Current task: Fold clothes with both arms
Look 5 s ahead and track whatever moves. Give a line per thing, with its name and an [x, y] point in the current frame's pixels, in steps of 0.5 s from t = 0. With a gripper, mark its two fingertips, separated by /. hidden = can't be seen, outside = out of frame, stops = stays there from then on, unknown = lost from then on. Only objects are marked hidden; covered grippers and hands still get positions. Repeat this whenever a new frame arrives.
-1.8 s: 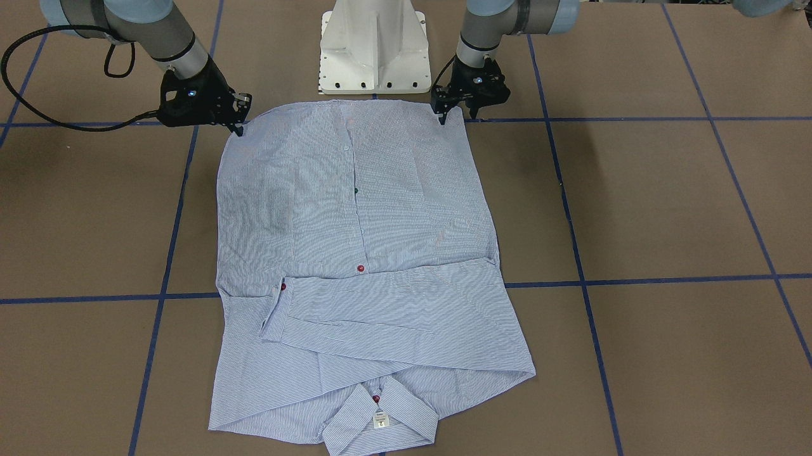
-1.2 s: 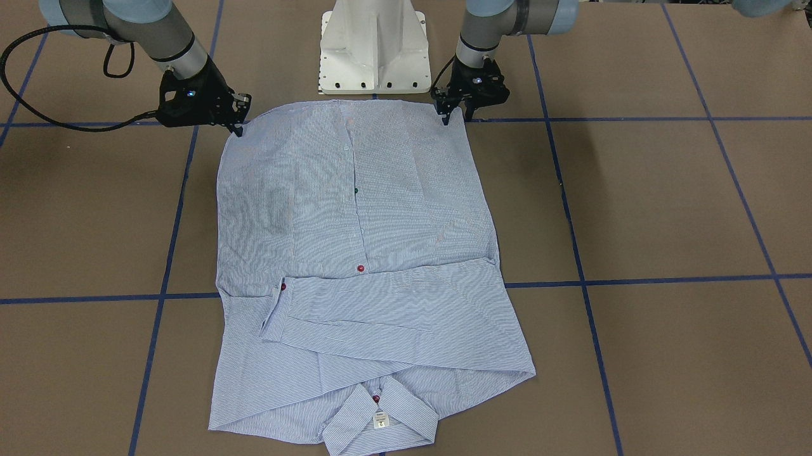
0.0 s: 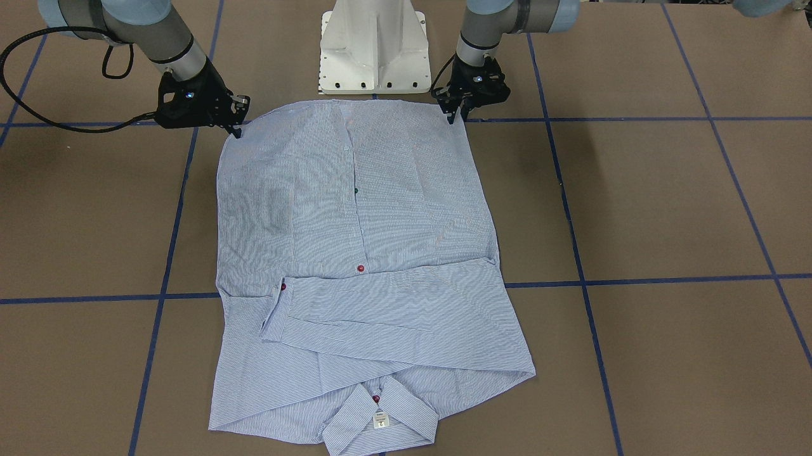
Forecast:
light blue striped shirt: [363, 277] [363, 277] [364, 273] [366, 265] [368, 257] [371, 249] stops
robot's left gripper: [461, 120]/[450, 122] [458, 121]/[453, 122] [454, 113]/[454, 113] [457, 91]/[456, 91] [465, 85]/[465, 85] [480, 81]/[479, 82] [482, 84]/[481, 84] [482, 84]/[481, 84] [483, 87]/[483, 87] stops
robot's right gripper: [239, 137]/[238, 137] [238, 137]/[238, 137] [240, 137]/[239, 137] [248, 121]/[247, 121] [242, 91]/[242, 91] [238, 86]/[237, 87] [236, 91]/[235, 91] [232, 97]/[231, 97] [228, 102]/[227, 102] stops

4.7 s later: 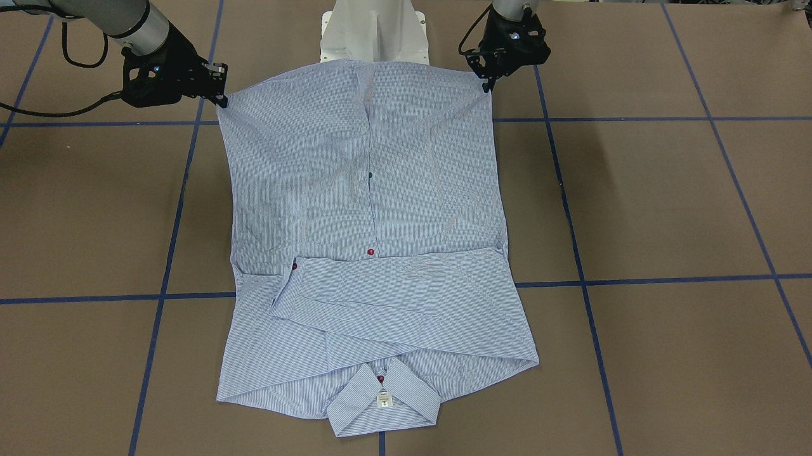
light blue striped shirt: [370, 243] [370, 244] [370, 244] [370, 244] [370, 244] [369, 242] [365, 225] [362, 208] [359, 199] [359, 207] [361, 223]
robot's left gripper: [487, 91]/[486, 91] [486, 91]/[485, 91] [487, 92]/[486, 92] [486, 92]/[485, 92] [472, 85]/[472, 85] [471, 71]/[470, 71] [468, 55]/[467, 55] [469, 40]/[469, 39] [467, 44]/[466, 44] [468, 57]/[468, 57] [472, 81]/[471, 81]
robot's right gripper: [226, 106]/[225, 106] [224, 109]/[223, 109] [221, 112]/[220, 112] [221, 112]/[220, 112] [225, 109]/[224, 109] [219, 88]/[218, 88] [220, 63]/[220, 63] [218, 28]/[217, 28] [216, 45]/[215, 45] [201, 90]/[200, 90] [199, 112]/[198, 113]

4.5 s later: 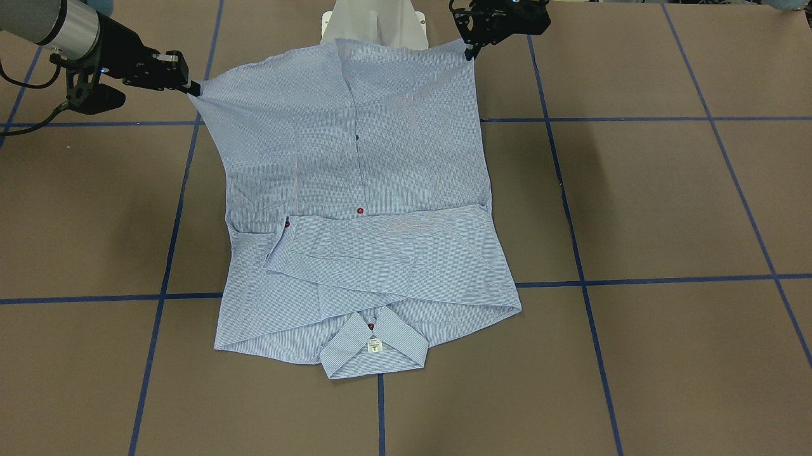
light blue striped shirt: [359, 208] [361, 225] [363, 242] [364, 256] [365, 261] [365, 267] stops
robot's left gripper: [469, 58]/[468, 58] [471, 83]/[471, 83] [482, 120]/[481, 120] [492, 154]/[492, 154] [501, 180]/[501, 180] [504, 218]/[503, 218] [516, 237]/[516, 237] [514, 238]/[513, 238] [511, 238]/[511, 238] [509, 241]/[509, 241] [508, 246]/[508, 246]
robot's right gripper: [200, 92]/[199, 92] [200, 114]/[199, 115] [199, 153]/[198, 153] [197, 206]/[196, 206] [203, 243]/[202, 243] [198, 266]/[197, 266] [193, 279]/[192, 278] [196, 279]/[195, 279] [208, 281]/[207, 281] [214, 283]/[213, 283] [207, 287]/[206, 287]

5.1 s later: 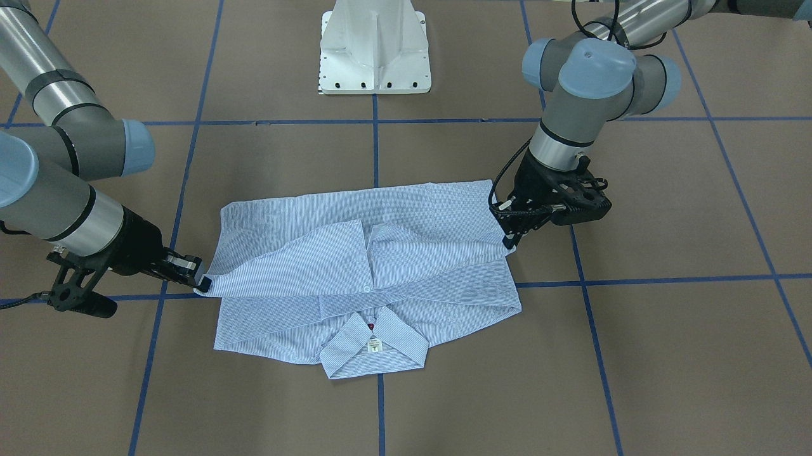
light blue striped shirt: [365, 271] [365, 271] [365, 271] [365, 271] [365, 271] [365, 271] [365, 271] [365, 271] [364, 269] [337, 242] [305, 194]
robot's left gripper: [508, 246]/[507, 246] [508, 246]/[507, 246] [523, 244]/[501, 248] [535, 237]/[493, 244] stops
robot's right gripper: [207, 287]/[206, 287] [214, 283]/[213, 283] [219, 287]/[198, 284] [215, 271]/[176, 264] [231, 226]/[193, 222] [252, 215]/[216, 214] [247, 216]/[216, 215] [237, 218]/[225, 217] [229, 207]/[229, 207] [222, 155]/[221, 155] [225, 73]/[224, 73]

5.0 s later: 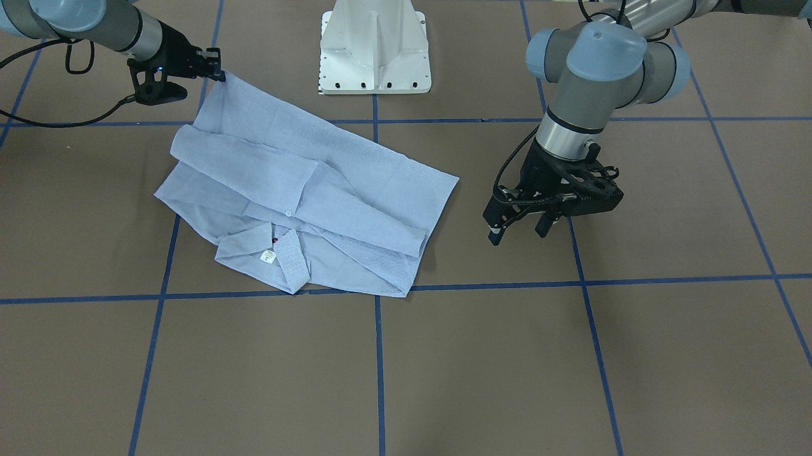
light blue striped shirt: [306, 195] [299, 181] [292, 166] [291, 163] [291, 163] [291, 163] [291, 163] [291, 163] [291, 163] [291, 163] [312, 179]
robot's left gripper: [537, 235]/[494, 242] [537, 234]/[494, 240] [510, 213]/[467, 215] [458, 172]/[419, 173] [443, 158]/[407, 160] [448, 169]/[415, 172] [448, 170]/[417, 173] [443, 166]/[415, 169] [437, 164]/[416, 166] [425, 163]/[424, 163] [441, 192]/[440, 192]
robot's right gripper: [224, 80]/[224, 80] [229, 37]/[229, 37] [241, 48]/[220, 55] [231, 68]/[196, 83] [226, 73]/[191, 90] [228, 74]/[192, 91] [227, 75]/[191, 92] [226, 78]/[190, 94] [225, 79]/[189, 95] [222, 82]/[186, 97] [212, 89]/[177, 104]

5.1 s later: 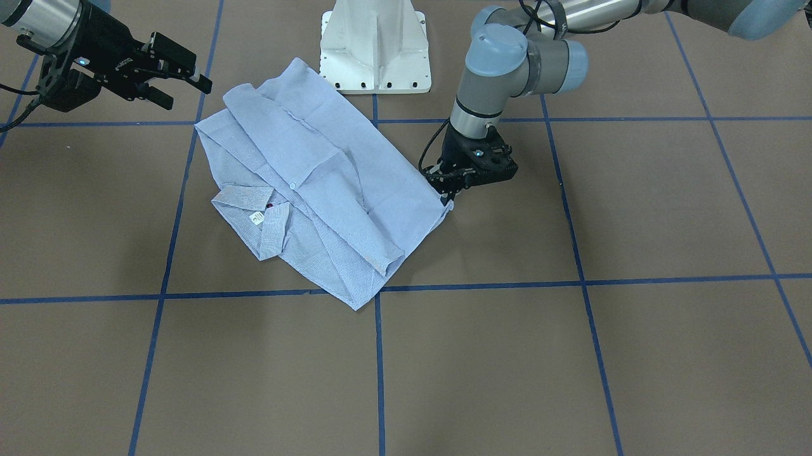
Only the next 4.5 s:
light blue striped shirt: [316, 182] [331, 208] [346, 234] [355, 249] [360, 256] [364, 263] stops
robot's left gripper: [445, 203]/[445, 203] [462, 264]/[462, 264] [442, 322]/[442, 322] [445, 357]/[444, 357] [450, 361]/[449, 361] [458, 357]/[439, 360] [525, 303]/[477, 305] [581, 239]/[530, 237] [611, 199]/[561, 193] [611, 187]/[561, 180]
robot's right gripper: [211, 91]/[176, 106] [210, 92]/[174, 108] [208, 94]/[172, 110] [207, 95]/[171, 111] [206, 99]/[170, 114] [209, 106]/[172, 122] [247, 129]/[206, 142] [327, 160]/[279, 167] [373, 212]/[325, 216] [400, 243]/[354, 245]

